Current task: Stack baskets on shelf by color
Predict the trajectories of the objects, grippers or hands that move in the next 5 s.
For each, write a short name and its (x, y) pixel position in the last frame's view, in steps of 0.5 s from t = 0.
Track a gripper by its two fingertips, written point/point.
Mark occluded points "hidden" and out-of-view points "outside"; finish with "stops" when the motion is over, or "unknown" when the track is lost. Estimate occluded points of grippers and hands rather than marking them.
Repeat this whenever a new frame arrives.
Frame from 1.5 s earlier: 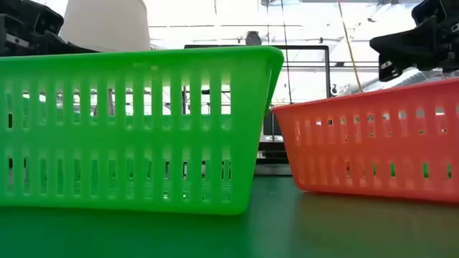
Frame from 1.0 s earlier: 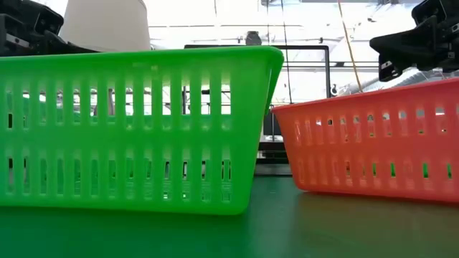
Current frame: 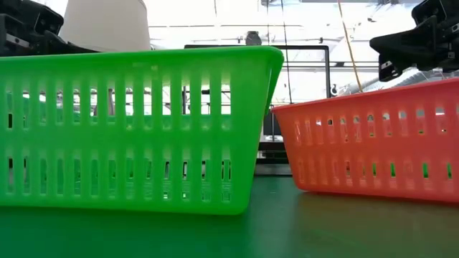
robot's left gripper: (106, 58)/(104, 57) (106, 58)/(104, 57) (106, 58)/(104, 57) (106, 58)/(104, 57) (106, 58)/(104, 57) (107, 54)/(105, 53) outside outside outside outside outside
robot's right gripper: (376, 50)/(376, 50) (376, 50)/(376, 50) (376, 50)/(376, 50) (376, 50)/(376, 50) (376, 50)/(376, 50) (376, 50)/(376, 50) (376, 50)/(376, 50) (375, 50)/(375, 50) (375, 41)/(375, 41) outside outside

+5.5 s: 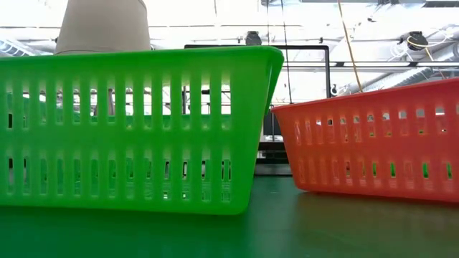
green plastic basket: (99, 165) (99, 165) (99, 165) (99, 165) (99, 165) (99, 165) (98, 146) (109, 93) (156, 73) (212, 64) (235, 89)
robot's left gripper: outside (130, 17)/(129, 14) (93, 76)/(92, 75) (80, 106)/(87, 101) (69, 119)/(78, 118) (68, 138)/(71, 139) (66, 126)/(66, 126) (81, 65)/(81, 65) (130, 50)/(130, 50) (184, 50)/(184, 50) (208, 82)/(207, 82)

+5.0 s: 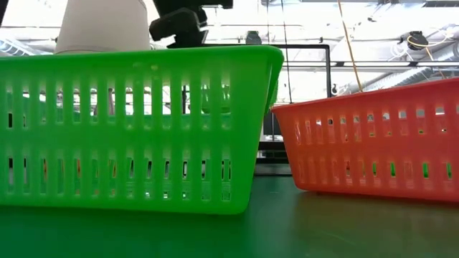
green plastic basket: (235, 89) (240, 92) (234, 83) (239, 64) (244, 68) (249, 72) (255, 76) (259, 92) (260, 110) (260, 116) (261, 119)
robot's left gripper: (208, 82)/(207, 82) (213, 87)/(213, 87) (207, 62)/(207, 62) (210, 50)/(210, 50) (220, 51)/(220, 51) (227, 61)/(228, 61) (231, 60)/(231, 60) (232, 59)/(233, 58) (227, 47)/(231, 46) stops
robot's right gripper: outside outside outside outside outside (289, 22)/(284, 24) (286, 51)/(283, 52) (290, 65)/(290, 65) (290, 82)/(290, 82) (296, 95)/(295, 94) (297, 94)/(295, 94)

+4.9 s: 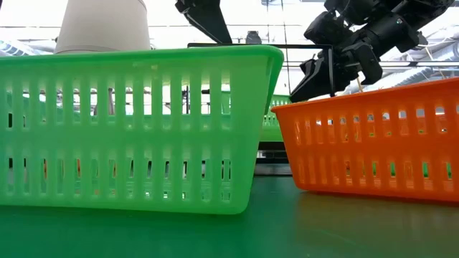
green plastic basket: (260, 118) (262, 123) (261, 123) (260, 123) (252, 123) (248, 123) (247, 123) (247, 123) (247, 123) (247, 123) (251, 123)
robot's left gripper: (228, 46)/(231, 45) (228, 46)/(231, 45) (228, 48)/(232, 47) (216, 62)/(222, 62) (213, 64)/(219, 64) (213, 64)/(219, 64) (176, 86)/(177, 89) (191, 113)/(191, 113) (201, 122)/(201, 122) (207, 117)/(207, 117) (207, 123)/(207, 123)
robot's right gripper: (296, 95)/(295, 95) (298, 86)/(294, 86) (295, 95)/(294, 94) (284, 119)/(284, 119) (282, 117)/(282, 117) (283, 117)/(283, 117) (299, 106)/(299, 106) (305, 97)/(305, 97) (305, 97)/(305, 97) (305, 97)/(305, 97) (314, 99)/(313, 99)

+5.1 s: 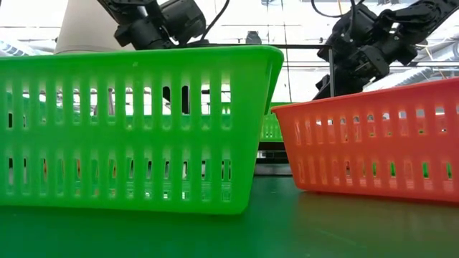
robot's left gripper: (203, 124)/(203, 124) (195, 118)/(194, 118) (195, 118)/(195, 118) (195, 118)/(195, 118) (197, 116)/(197, 115) (207, 114)/(207, 114) (209, 117)/(209, 117) (201, 104)/(201, 104) (189, 88)/(189, 88) stops
robot's right gripper: (315, 99)/(314, 99) (306, 116)/(306, 116) (299, 111)/(299, 111) (298, 111)/(298, 111) (303, 109)/(303, 109) (304, 110)/(304, 110) (304, 109)/(304, 109) (305, 114)/(305, 114) (331, 123)/(330, 124) (334, 134)/(333, 134) (331, 136)/(331, 136)

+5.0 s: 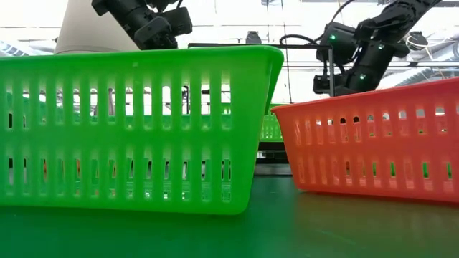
red plastic basket: hidden hidden hidden (297, 101) (270, 85) (248, 90) (245, 102) hidden hidden hidden hidden
robot's left gripper: (190, 87)/(190, 86) (190, 87)/(190, 86) (193, 85)/(193, 84) (194, 84)/(193, 83) (190, 86)/(190, 86) (189, 87)/(189, 87) (192, 82)/(192, 82) (195, 79)/(195, 79) stops
robot's right gripper: (331, 136)/(331, 136) (324, 121)/(324, 121) (325, 110)/(325, 110) (308, 89)/(308, 89) (283, 77)/(283, 77) (258, 93)/(258, 93) (254, 100)/(254, 100) (254, 118)/(254, 118) (255, 121)/(254, 121) stops

